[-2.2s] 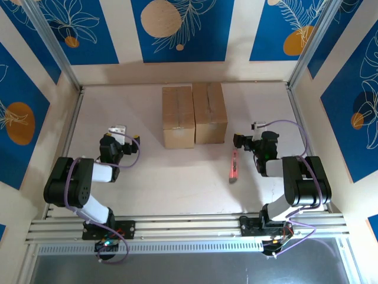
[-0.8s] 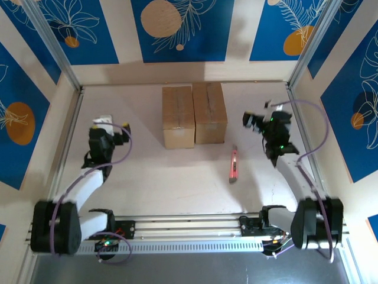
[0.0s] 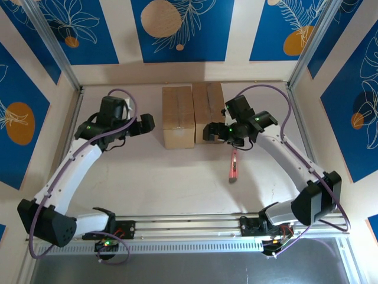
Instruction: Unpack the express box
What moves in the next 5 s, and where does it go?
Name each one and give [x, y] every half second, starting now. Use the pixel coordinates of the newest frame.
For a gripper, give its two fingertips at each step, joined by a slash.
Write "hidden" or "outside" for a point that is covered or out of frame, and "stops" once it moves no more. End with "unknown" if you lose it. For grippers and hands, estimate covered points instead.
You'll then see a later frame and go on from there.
taped cardboard box: [178, 118] [178, 118] [178, 118] [178, 118] [178, 119] [178, 123] [177, 130] [176, 137] stops
taped cardboard box: [210, 114] [210, 112] [211, 104] stops
robot's left gripper: [131, 128]/[151, 123] [146, 127]/[167, 123] [146, 104]/[168, 102] [159, 82]/[177, 83] [167, 86]/[183, 88] [164, 97]/[179, 100] [153, 113]/[169, 115] [142, 110]/[161, 111] [137, 130]/[156, 128] [136, 133]/[155, 131] [133, 132]/[152, 129]
robot's right gripper: [207, 137]/[227, 140] [197, 122]/[214, 129] [206, 105]/[222, 113] [192, 115]/[210, 122] [185, 123]/[202, 130] [178, 126]/[195, 135] [182, 132]/[199, 141] [197, 141]/[215, 145] [186, 147]/[202, 153] [185, 142]/[202, 148] [221, 150]/[241, 158]

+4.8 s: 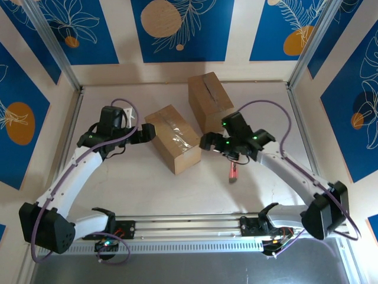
pink utility knife: [234, 165] [234, 165] [234, 165] [234, 162] [225, 149] [215, 142] [212, 142] [212, 139] [213, 133] stops
robot's left gripper: [134, 134]/[153, 131] [132, 134]/[151, 130] [132, 135]/[151, 131] [142, 133]/[161, 132] [182, 133]/[200, 134] [208, 130]/[222, 131] [216, 132]/[217, 132] [217, 127]/[218, 127] [218, 120]/[219, 120] [215, 116]/[216, 116] [215, 115]/[216, 115]
robot's right gripper: [203, 145]/[223, 151] [226, 168]/[242, 174] [227, 170]/[240, 175] [232, 172]/[239, 174] [223, 156]/[229, 157] [215, 153]/[219, 152] [212, 154]/[216, 153] [207, 146]/[216, 142] [209, 138]/[210, 132] [205, 136]/[204, 133] [204, 132]/[204, 130]

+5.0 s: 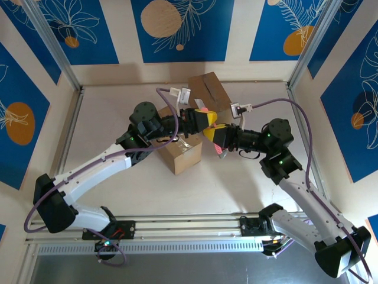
pink utility knife: [212, 130] [213, 127] [203, 115] [189, 113] [180, 118] [175, 119] [174, 118] [174, 118] [173, 119] stops
robot's left gripper: [215, 115]/[216, 115] [211, 112]/[215, 117] [154, 110]/[169, 109] [138, 135]/[151, 128] [143, 133]/[153, 127] [149, 130]/[157, 124] [151, 126]/[159, 121] stops
robot's right gripper: [204, 132]/[204, 130] [206, 129]/[206, 128] [199, 109]/[201, 108] [184, 115]/[186, 113] [176, 123]/[179, 121] [173, 123]/[175, 121] stops

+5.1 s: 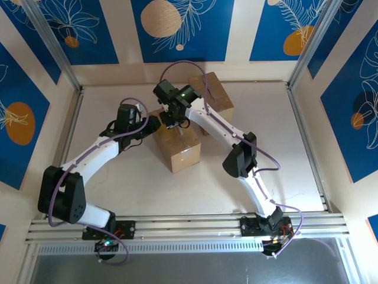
pink utility knife: [171, 121] [171, 122] [171, 123] [172, 125] [174, 130] [179, 138] [186, 147] [191, 155] [196, 159] [199, 157] [202, 155]
robot's left gripper: [152, 127]/[159, 123] [152, 127]/[158, 123] [152, 128]/[158, 124] [152, 128]/[158, 124] [152, 128]/[158, 124] [152, 128]/[158, 124] [152, 128]/[158, 124] [152, 128]/[158, 124] [152, 128]/[158, 124] [146, 118]/[155, 113] [141, 104]/[147, 102]
robot's right gripper: [171, 124]/[174, 122] [170, 125]/[173, 123] [171, 126]/[174, 125] [173, 130]/[176, 128] [175, 135]/[178, 134] [181, 144]/[184, 143] [188, 154]/[191, 152] [192, 161]/[195, 159] [198, 168]/[201, 167] [220, 159]/[224, 158] [211, 160]/[214, 160]

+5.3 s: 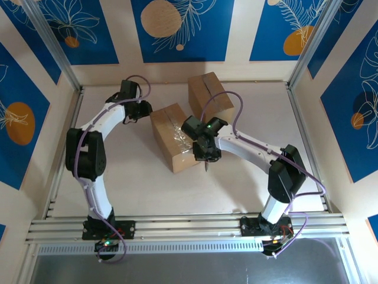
taped cardboard box: [175, 138] [175, 143] stops
pink utility knife: [204, 154] [208, 148] [211, 145] [214, 148] [216, 150] [218, 151] [218, 153] [218, 158] stops
robot's left gripper: [145, 113]/[150, 112] [137, 135]/[143, 133] [130, 142]/[141, 137] [114, 127]/[132, 122] [139, 119]/[158, 119] [147, 126]/[164, 127] [148, 126]/[165, 127] stops
robot's right gripper: [205, 157]/[208, 157] [208, 150]/[212, 150] [209, 149]/[212, 149] [217, 151]/[220, 152] [214, 153]/[217, 153] [214, 153]/[217, 153] [212, 154]/[215, 154] [212, 161]/[215, 162] [209, 161]/[211, 162] stops

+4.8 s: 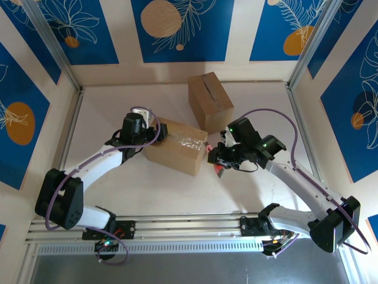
taped cardboard box: [175, 146] [175, 146] [175, 146] [175, 145] [175, 145] [175, 145] [176, 145] [176, 144] [176, 144] [176, 144] [157, 154]
pink utility knife: [214, 160] [215, 158] [214, 157] [213, 158] [211, 160] [209, 164] [207, 170] [211, 173] [225, 164] [217, 157] [197, 139]
robot's left gripper: [148, 128]/[165, 128] [148, 128]/[165, 128] [148, 128]/[165, 128] [149, 128]/[165, 128] [149, 128]/[165, 127] [149, 128]/[165, 127] [150, 128]/[166, 127] [150, 126]/[166, 126] [145, 104]/[163, 105] [154, 108]/[169, 111] [133, 128]/[150, 130]
robot's right gripper: [208, 161]/[211, 162] [209, 159]/[212, 160] [208, 158]/[211, 160] [207, 159]/[210, 160] [205, 161]/[207, 162] [202, 167]/[205, 168] [200, 170]/[203, 171] [203, 176]/[205, 178] [221, 165]/[224, 166] [213, 159]/[216, 160] [183, 135]/[186, 136]

